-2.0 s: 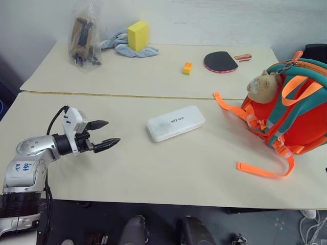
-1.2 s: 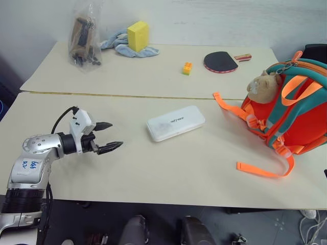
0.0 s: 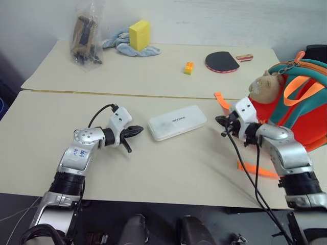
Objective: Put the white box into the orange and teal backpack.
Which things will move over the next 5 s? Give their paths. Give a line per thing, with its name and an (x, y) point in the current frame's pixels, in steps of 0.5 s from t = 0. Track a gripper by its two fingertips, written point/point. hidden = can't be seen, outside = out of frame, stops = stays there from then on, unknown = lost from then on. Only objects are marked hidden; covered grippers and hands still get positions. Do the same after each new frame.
white box: (176, 123) (176, 123) (170, 127) (172, 128) (171, 131) (171, 132) (175, 132) (175, 130) (189, 105) (189, 94) (174, 82)
beige plush keychain: (263, 88) (263, 88) (263, 88) (263, 88) (263, 88) (263, 88) (263, 88) (263, 88) (263, 88) (263, 88) (256, 90)
left gripper: (144, 129)/(142, 127) (148, 127)/(146, 126) (137, 127)/(135, 125) (141, 124)/(139, 122) (142, 124)/(140, 123) (143, 128)/(141, 130) (161, 128)/(155, 133) (168, 131)/(163, 134) (174, 107)/(170, 111) (176, 99)/(172, 103) (165, 89)/(162, 93)
right gripper: (215, 119)/(217, 117) (204, 115)/(205, 114) (199, 140)/(201, 138) (200, 132)/(202, 130) (201, 131)/(203, 129) (204, 134)/(205, 132) (205, 138)/(206, 136) (205, 142)/(207, 140) (236, 149)/(245, 145) (279, 124)/(302, 124) (255, 102)/(270, 105)

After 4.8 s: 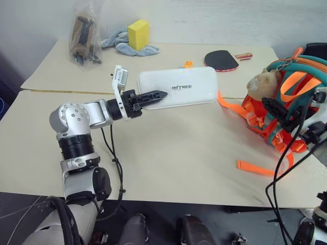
white box: (177, 88) (169, 74) (174, 61) (184, 74) (186, 84) (191, 96) (220, 107) hidden hidden hidden hidden
orange and teal backpack: (292, 106) (282, 108) (265, 125) (259, 136) (263, 140) (264, 139) (260, 133) (257, 131) (260, 134) (261, 138) (262, 139)
beige plush keychain: (263, 88) (245, 92) (221, 118) (219, 133) (221, 135) (223, 136) (210, 126) (201, 114) (205, 116) (204, 110) (204, 110)
left gripper: (168, 93)/(164, 97) (161, 81)/(158, 85) (159, 74)/(155, 77) (163, 88)/(160, 85) (166, 96)/(164, 90) (170, 108)/(170, 99) (202, 113)/(203, 104) (204, 117)/(211, 98) (200, 111)/(202, 87) (193, 102)/(194, 87) (203, 109)/(204, 102)
right gripper: (262, 99)/(278, 101) (244, 106)/(258, 110) (246, 133)/(256, 135) (255, 151)/(263, 150) (259, 161)/(267, 159) (258, 154)/(266, 154) (243, 149)/(252, 149) (235, 147)/(244, 147) (236, 151)/(246, 151) (238, 156)/(247, 156) (239, 157)/(248, 157)

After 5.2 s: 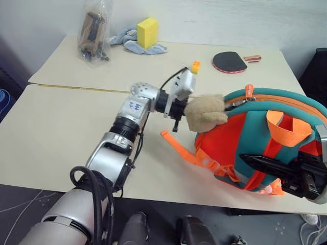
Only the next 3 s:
beige plush keychain: (205, 113) (204, 107) (209, 103) (202, 105) (187, 117) (190, 135) (185, 136)
left gripper: (212, 116)/(214, 110) (197, 106)/(198, 101) (195, 106)/(196, 85) (198, 111)/(198, 96) (182, 119)/(183, 111) (172, 137)/(174, 125) (150, 139)/(151, 121)
right gripper: (239, 156)/(248, 156) (238, 156)/(247, 156) (236, 154)/(245, 154) (238, 155)/(247, 155) (242, 157)/(251, 158) (261, 163)/(270, 156) (285, 175)/(293, 158)

